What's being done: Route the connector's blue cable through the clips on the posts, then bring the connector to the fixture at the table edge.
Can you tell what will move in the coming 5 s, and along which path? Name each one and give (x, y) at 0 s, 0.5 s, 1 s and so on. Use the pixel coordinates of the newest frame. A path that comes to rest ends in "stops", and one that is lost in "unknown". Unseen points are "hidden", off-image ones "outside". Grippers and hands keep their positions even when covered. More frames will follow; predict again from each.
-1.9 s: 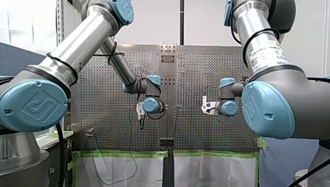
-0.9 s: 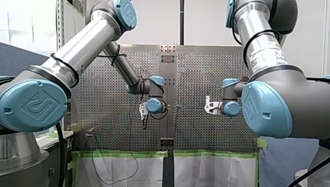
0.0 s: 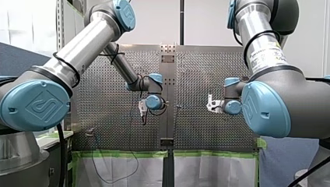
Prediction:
robot's left gripper: (162, 104) (161, 104) (167, 106) (170, 109) (173, 107) (176, 108) stops

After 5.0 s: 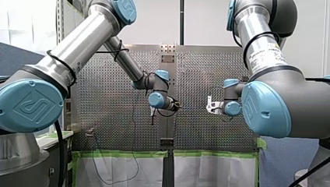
robot's left gripper: (177, 106) (177, 106) (172, 103) (172, 105) (169, 96) (164, 88) (159, 79) (154, 82) (149, 96) (142, 108) (139, 107)
robot's right gripper: (220, 107) (220, 107) (220, 107) (220, 107) (220, 107) (219, 107) (219, 107) (219, 108) (221, 107) (223, 98) (225, 98)

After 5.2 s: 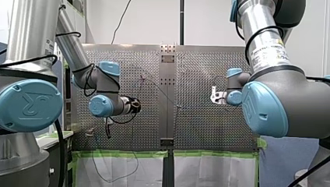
blue cable: (133, 118) (134, 115) (135, 110) (135, 107) (135, 104) stops
robot's left gripper: (139, 105) (138, 106) (137, 107) (136, 108) (135, 109) (134, 110) (133, 111) stops
robot's right gripper: (226, 98) (229, 87) (234, 76) (242, 72) (249, 73) (251, 75) (249, 77) stops

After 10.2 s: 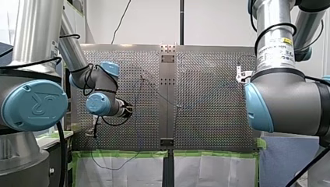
robot's right gripper: (245, 78) (245, 78) (245, 78) (245, 78) (245, 78) (246, 78) (249, 78) (251, 79) (256, 80) (261, 82) (257, 76)

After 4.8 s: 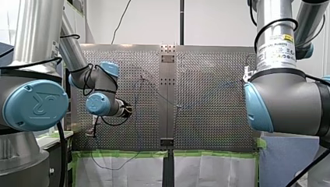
robot's left gripper: (129, 111) (129, 111) (129, 110) (128, 108) (127, 106) (131, 106) (131, 106) (131, 106) (129, 106) (128, 105) (124, 107)
robot's right gripper: (263, 79) (250, 77) (239, 78) (226, 79) (211, 82) (198, 88) (202, 92) (197, 96) (190, 98) (183, 100) (183, 101)

